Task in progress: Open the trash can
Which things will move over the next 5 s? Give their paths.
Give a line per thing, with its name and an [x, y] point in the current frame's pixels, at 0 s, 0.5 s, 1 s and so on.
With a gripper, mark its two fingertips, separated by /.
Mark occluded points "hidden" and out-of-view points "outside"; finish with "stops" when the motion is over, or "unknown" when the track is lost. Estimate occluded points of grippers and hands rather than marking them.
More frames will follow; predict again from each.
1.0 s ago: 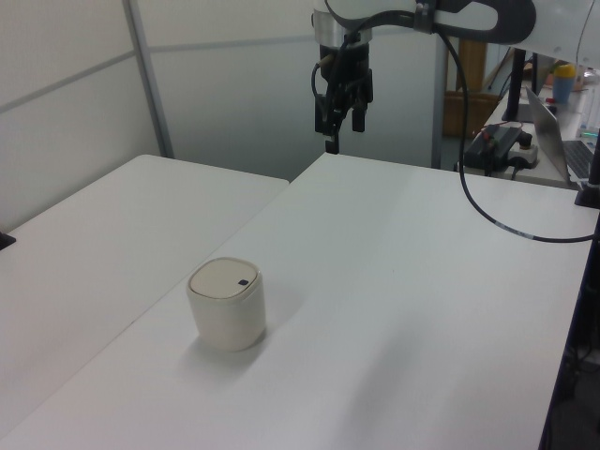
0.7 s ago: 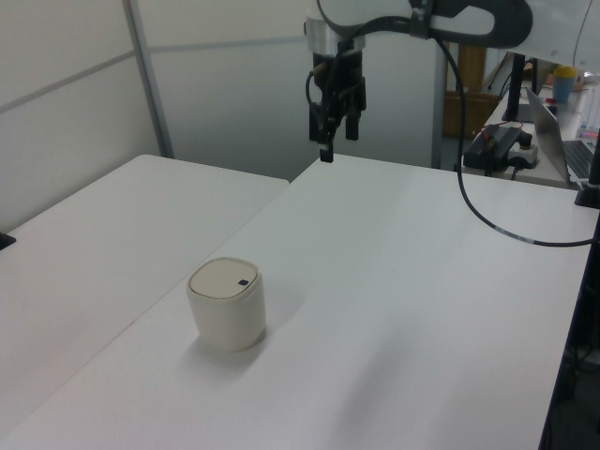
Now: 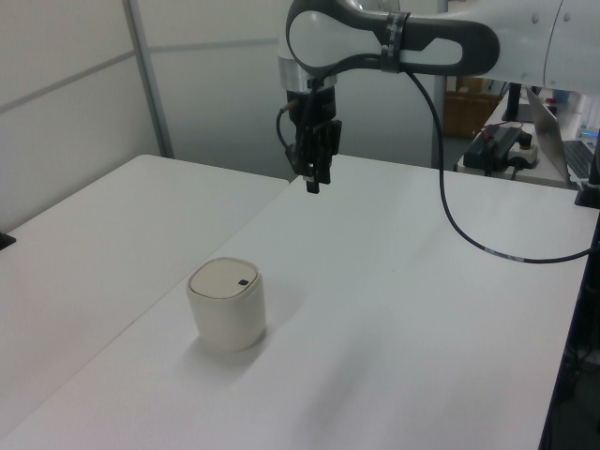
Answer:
cream trash can lid: [223, 278] [223, 278] [223, 278] [223, 278] [223, 278] [223, 278] [223, 280] [223, 279] [207, 259] [200, 250] [200, 250]
gripper: [325, 183]/[314, 193] [297, 203]/[297, 203] [275, 230]/[275, 230] [263, 257]/[263, 258] [254, 270]/[253, 270] [245, 275]/[245, 275] [242, 280]/[242, 280] [241, 279]/[241, 280] [247, 247]/[246, 247] [311, 183]/[298, 194] [356, 136]/[334, 157]

